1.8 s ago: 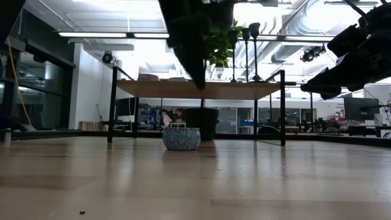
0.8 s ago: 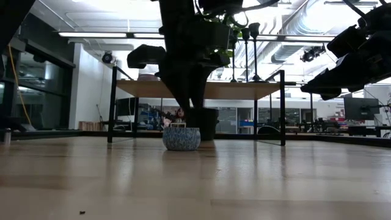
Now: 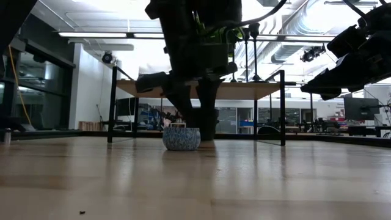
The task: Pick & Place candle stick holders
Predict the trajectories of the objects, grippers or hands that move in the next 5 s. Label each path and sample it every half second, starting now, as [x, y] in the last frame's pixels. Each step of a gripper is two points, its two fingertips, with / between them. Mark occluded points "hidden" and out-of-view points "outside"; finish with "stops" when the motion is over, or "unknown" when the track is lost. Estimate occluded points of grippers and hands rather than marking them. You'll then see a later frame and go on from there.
blue speckled candle holder: [181, 139] [181, 139] [181, 139] [181, 139] [181, 139] [177, 138] [174, 134] [173, 110] [171, 70] [177, 30] [186, 31]
robot's left gripper: [208, 123]/[193, 128] [207, 124]/[191, 129] [206, 125]/[190, 129] [207, 127]/[190, 132] [202, 131]/[195, 133] [199, 132]/[198, 132] [185, 131]/[185, 131] [187, 106]/[187, 106] [171, 80]/[171, 80] [180, 34]/[180, 34] [185, 33]/[185, 33]

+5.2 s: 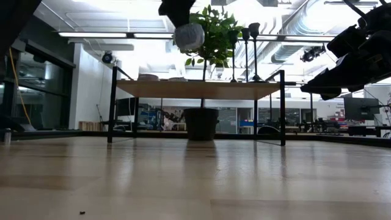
blue speckled candle holder: [189, 37] [188, 52] [175, 70] [176, 70] [176, 69] [172, 71] [169, 72] stops
robot's left gripper: [184, 40]/[184, 40] [179, 53]/[179, 53] [168, 68]/[168, 68] [167, 68]/[167, 68] [169, 66]/[169, 66] [168, 67]/[168, 67] [162, 75]/[162, 75] [159, 76]/[159, 76] [161, 73]/[161, 73] stops

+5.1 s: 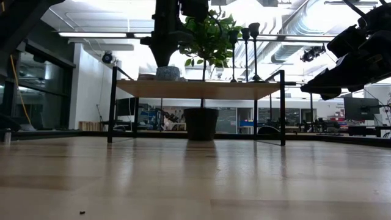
robot's left gripper: [161, 73]/[161, 73] [158, 76]/[158, 76] [158, 76]/[159, 76] [163, 69]/[165, 69] [171, 39]/[174, 37] outside outside outside [82, 15]/[74, 8] [66, 21]/[51, 13] [50, 26]/[29, 18]

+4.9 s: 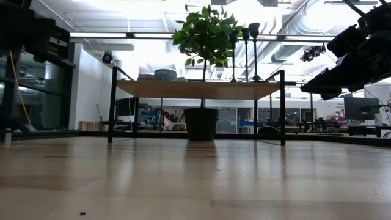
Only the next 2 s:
robot's left gripper: [51, 21]/[31, 13] [72, 54]/[57, 48] [92, 65]/[83, 61] [96, 71]/[88, 67] [96, 71]/[88, 67]

